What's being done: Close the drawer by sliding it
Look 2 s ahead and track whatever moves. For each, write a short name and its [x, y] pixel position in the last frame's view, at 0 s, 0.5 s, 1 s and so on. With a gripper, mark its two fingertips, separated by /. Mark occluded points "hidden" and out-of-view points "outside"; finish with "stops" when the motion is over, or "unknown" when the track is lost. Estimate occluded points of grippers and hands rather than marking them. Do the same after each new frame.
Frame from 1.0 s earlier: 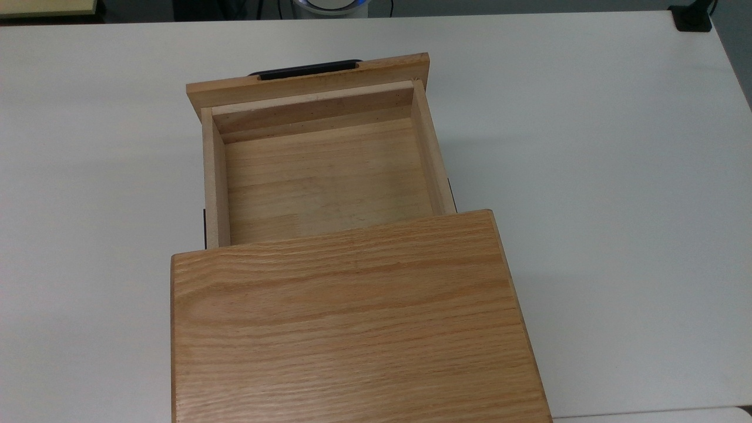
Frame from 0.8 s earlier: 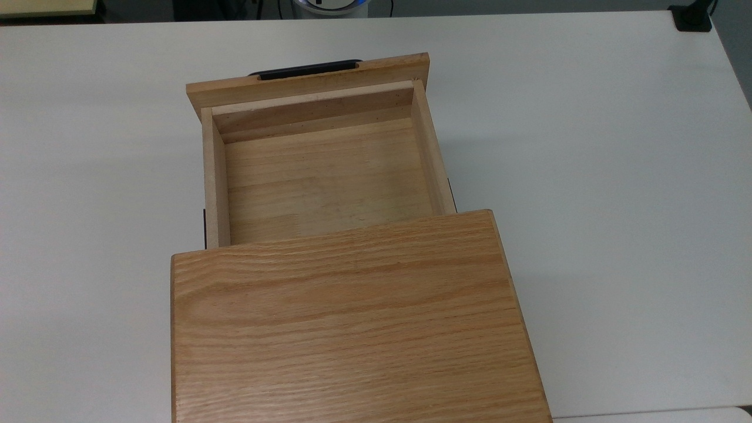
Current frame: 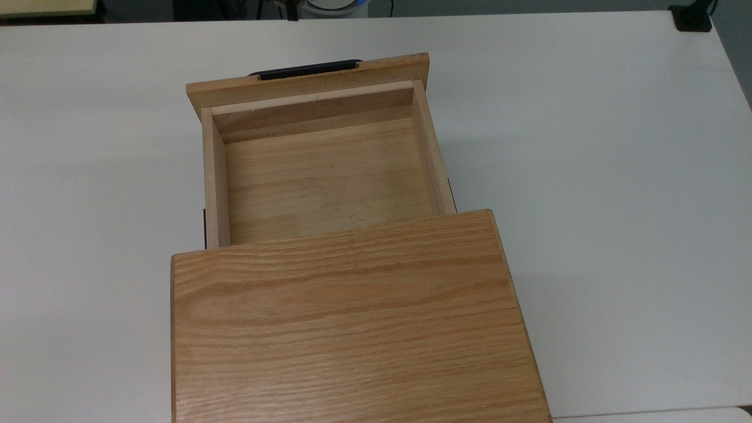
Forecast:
wooden drawer with black handle: [322, 161] [326, 186] [337, 255] [346, 314] [349, 334]
black robot gripper: [290, 20]/[296, 19] [316, 103]/[322, 102] [333, 168]/[340, 167] [341, 222]/[348, 220] [341, 231]/[349, 230]

